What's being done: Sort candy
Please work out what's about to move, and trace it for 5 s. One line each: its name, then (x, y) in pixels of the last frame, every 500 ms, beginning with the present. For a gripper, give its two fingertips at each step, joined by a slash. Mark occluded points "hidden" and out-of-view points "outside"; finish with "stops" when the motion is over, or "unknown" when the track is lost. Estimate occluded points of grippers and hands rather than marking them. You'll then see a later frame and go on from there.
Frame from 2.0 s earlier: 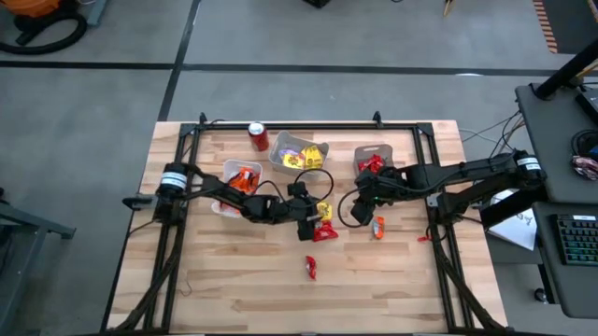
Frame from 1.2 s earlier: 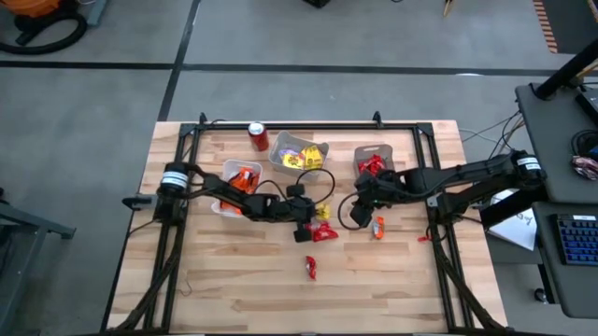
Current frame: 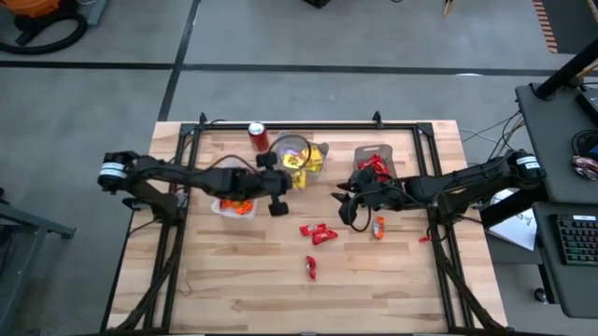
yellow candy packet: (298, 179) (294, 144) (292, 154) stops
orange wrapped candy: (378, 227) (378, 227) (378, 227) (378, 227) (378, 227) (378, 227) hidden hidden hidden hidden (335, 228)
robot's left gripper: (291, 180)/(291, 180) (289, 145)/(289, 145) (286, 150)/(288, 154) (290, 163)/(293, 171) (277, 193)/(279, 202) (272, 205)/(273, 214) (277, 206)/(278, 215) (279, 207)/(280, 217) (280, 206)/(281, 216) (288, 220)/(287, 230) (300, 223)/(299, 233)
robot's right gripper: (332, 194)/(337, 187) (333, 198)/(336, 192) (332, 198)/(336, 191) (332, 179)/(335, 172) (338, 205)/(340, 201) (360, 219)/(363, 216) (383, 238)/(390, 233) (378, 232)/(388, 224) (378, 231)/(381, 228) (364, 229)/(364, 229) (336, 230)/(336, 230)

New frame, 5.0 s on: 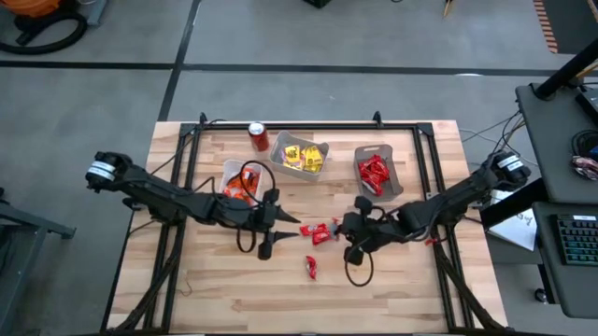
orange wrapped candy: (335, 228) (323, 224) (324, 224) (324, 224) (307, 215) (259, 194) hidden hidden hidden hidden hidden
robot's left gripper: (300, 223)/(299, 233) (313, 219)/(313, 229) (327, 211)/(327, 220) (326, 216)/(326, 216) (317, 212)/(317, 212) (248, 192)/(248, 192) (237, 187)/(237, 187) (238, 184)/(240, 187) (242, 181)/(246, 188) (263, 196)/(266, 205) (267, 196)/(270, 205)
robot's right gripper: (336, 230)/(336, 230) (325, 224)/(325, 224) (326, 225)/(326, 225) (325, 225)/(325, 224) (322, 228)/(325, 215) (335, 187)/(343, 175) (329, 201)/(336, 189) (327, 207)/(334, 196) (332, 219)/(336, 207) (334, 237)/(335, 224) (328, 243)/(328, 231)

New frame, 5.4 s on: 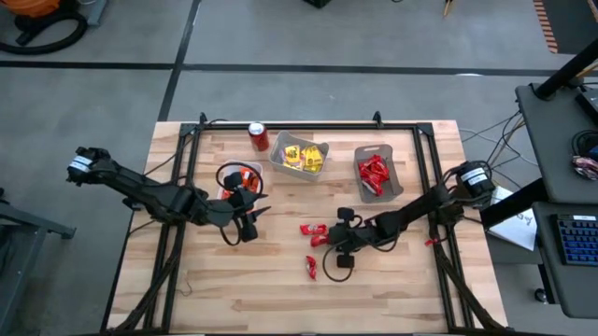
red wrapped candy: (321, 239) (321, 241) (347, 183) (364, 167) (368, 165) stops
robot's left gripper: (267, 196)/(270, 205) (269, 198)/(271, 207) (275, 199)/(277, 208) (275, 199)/(278, 208) (279, 202)/(282, 211) (295, 215)/(297, 224) (304, 221)/(305, 230) (307, 220)/(309, 229) (310, 225)/(312, 234) stops
robot's right gripper: (327, 242)/(327, 236) (326, 239)/(326, 239) (351, 187)/(351, 187) (381, 166)/(382, 166) (377, 170)/(384, 167) (364, 183)/(371, 178) (355, 205)/(360, 198) (351, 210)/(357, 202) (347, 211)/(352, 204) stops

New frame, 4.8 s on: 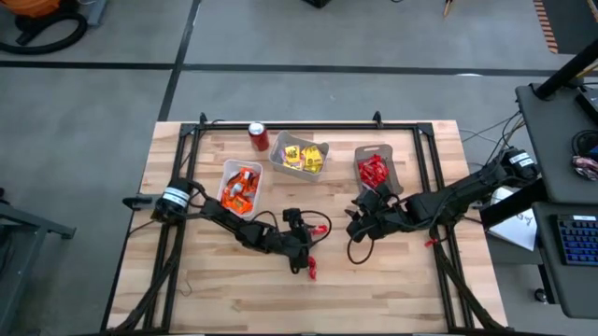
red wrapped candy: (314, 230) (316, 231) (318, 230) (319, 229) (317, 228) (317, 228) (322, 216) hidden hidden hidden (373, 173)
robot's left gripper: (313, 227)/(315, 239) (314, 230)/(314, 233) (318, 230)/(318, 230) (318, 230)/(318, 230) (315, 228)/(315, 229) (315, 228)/(315, 229) (308, 217)/(308, 225) (294, 199)/(296, 208) (294, 205)/(296, 214) (296, 241)/(294, 250) (310, 258)/(306, 272)
robot's right gripper: (345, 211)/(351, 203) (345, 211)/(350, 203) (337, 220)/(341, 211) (317, 238)/(319, 228) (320, 236)/(322, 226) (320, 230)/(320, 229) (326, 218)/(326, 218) (382, 165)/(382, 165) (382, 168)/(390, 164) (366, 179)/(373, 173) (359, 204)/(365, 197)

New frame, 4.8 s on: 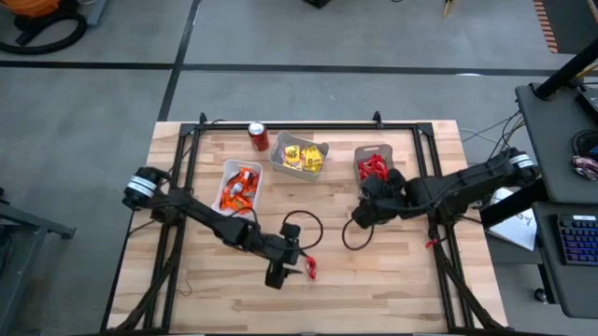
red wrapped candy: (311, 267) (311, 267) (312, 259) (311, 260) (311, 261) (310, 261) (308, 261) (302, 260) (309, 234) (357, 178) hidden
robot's left gripper: (306, 256)/(302, 270) (312, 256)/(309, 268) (311, 258)/(310, 259) (312, 246)/(312, 246) (294, 241)/(294, 241) (289, 239)/(289, 239) (281, 235)/(281, 235) (275, 235)/(275, 235) (258, 225)/(258, 225) (253, 224)/(253, 224) (252, 220)/(252, 220)
robot's right gripper: (360, 197)/(366, 190) (358, 216)/(364, 208) (358, 228)/(364, 220) (345, 235)/(349, 225) (339, 245)/(341, 234) (322, 265)/(320, 254) (313, 268)/(310, 259) (309, 261)/(308, 257) (314, 245)/(314, 244) (379, 172)/(381, 171) (378, 168)/(384, 165)

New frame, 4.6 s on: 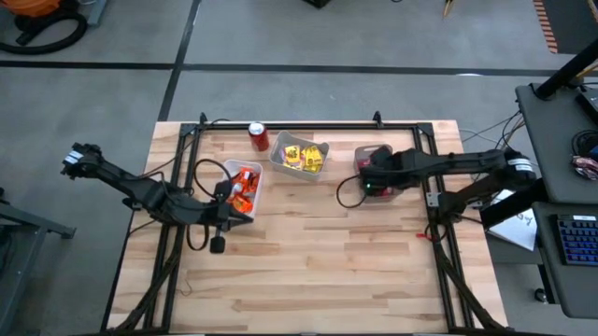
robot's left gripper: (253, 221)/(253, 221) (251, 221)/(251, 221) (240, 226)/(240, 226) (228, 215)/(228, 215) (232, 216)/(232, 216) stops
robot's right gripper: (383, 169)/(385, 168) (376, 168)/(383, 164) (341, 190)/(343, 184) (353, 192)/(353, 190) (362, 192)/(362, 191) (364, 191)/(364, 190) (368, 191)/(368, 190) (369, 193)/(369, 192) (380, 207)/(380, 206) (377, 198)/(377, 197) (377, 196)/(377, 195)

